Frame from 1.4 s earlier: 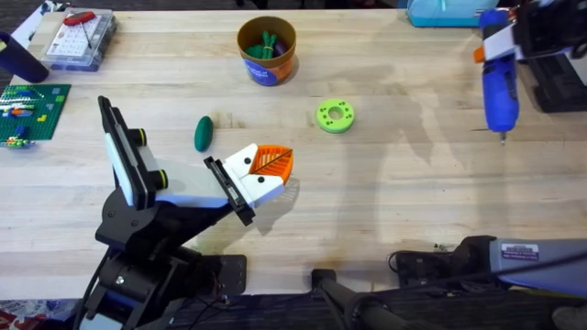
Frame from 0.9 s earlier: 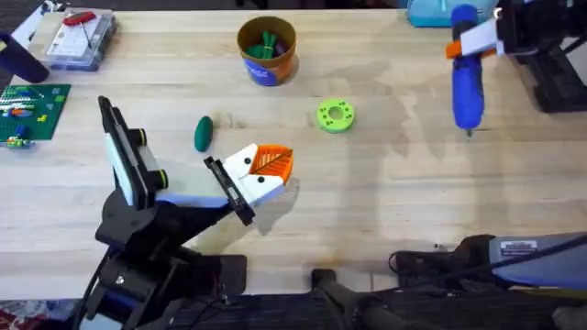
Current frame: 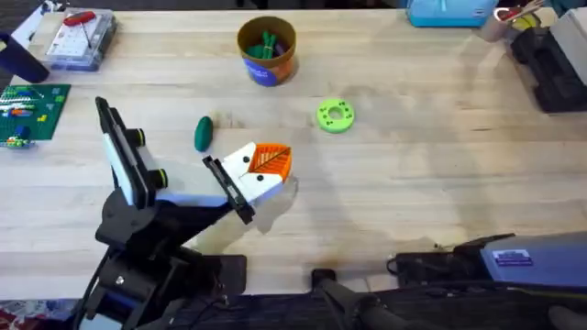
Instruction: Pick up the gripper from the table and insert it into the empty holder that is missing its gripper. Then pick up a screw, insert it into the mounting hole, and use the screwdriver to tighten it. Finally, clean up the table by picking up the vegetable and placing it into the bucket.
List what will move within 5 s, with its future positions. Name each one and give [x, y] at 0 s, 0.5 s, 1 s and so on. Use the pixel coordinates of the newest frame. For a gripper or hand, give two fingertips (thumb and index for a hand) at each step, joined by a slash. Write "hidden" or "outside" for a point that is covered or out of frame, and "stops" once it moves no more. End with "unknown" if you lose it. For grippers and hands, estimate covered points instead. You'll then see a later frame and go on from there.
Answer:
blue electric screwdriver: hidden hidden [275, 3] [276, 14] [276, 33] [262, 42] [246, 51] [236, 56] [227, 60] [219, 65] [216, 66]
robot's right gripper: outside outside outside outside outside outside [223, 28]/[222, 26] [213, 42]/[212, 40] [204, 60]/[203, 58] [198, 70]/[196, 68] [196, 73]/[195, 71]

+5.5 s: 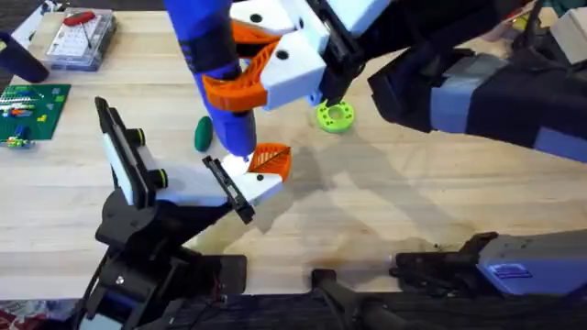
robot's right gripper: [196, 76]/[195, 74] [195, 81]/[194, 79] [194, 83]/[193, 82] [195, 86]/[194, 84] [196, 88]/[196, 86] stops

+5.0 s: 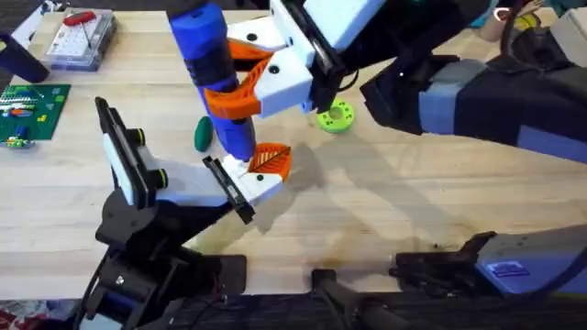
blue electric screwdriver: [215, 76] [223, 57] [295, 47] [368, 38] [424, 38] [419, 71] [414, 81] stops
robot's left gripper: [294, 152]/[294, 152] [294, 152]/[294, 152] [294, 152]/[294, 152] [294, 152]/[294, 152] [294, 152]/[294, 152] [294, 152]/[294, 152] [287, 145]/[301, 159] [270, 125]/[307, 159] [200, 88]/[252, 103] [173, 72]/[222, 72] [173, 106]/[217, 102]
robot's right gripper: [200, 88]/[199, 87] [203, 60]/[202, 58] outside outside [405, 27]/[406, 26] [403, 75]/[403, 74] [401, 87]/[403, 75] [398, 82]/[412, 46] [430, 10]/outside [417, 48]/outside [389, 110]/[430, 77]

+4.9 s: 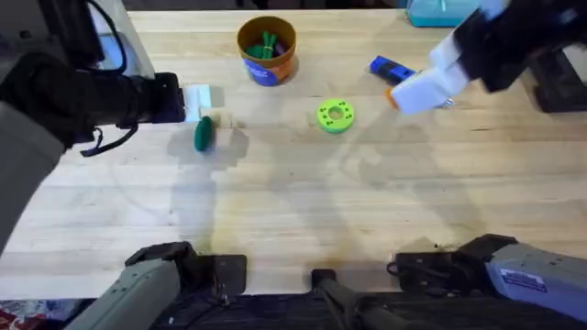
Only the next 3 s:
human hand: outside outside outside outside outside [405, 141]/[426, 123] [397, 105]/[420, 85]
robot's left gripper: [171, 102]/[217, 98] [196, 130]/[234, 127] [193, 135]/[232, 132] stops
robot's right gripper: [396, 97]/[439, 60] [385, 138]/[425, 111] stops

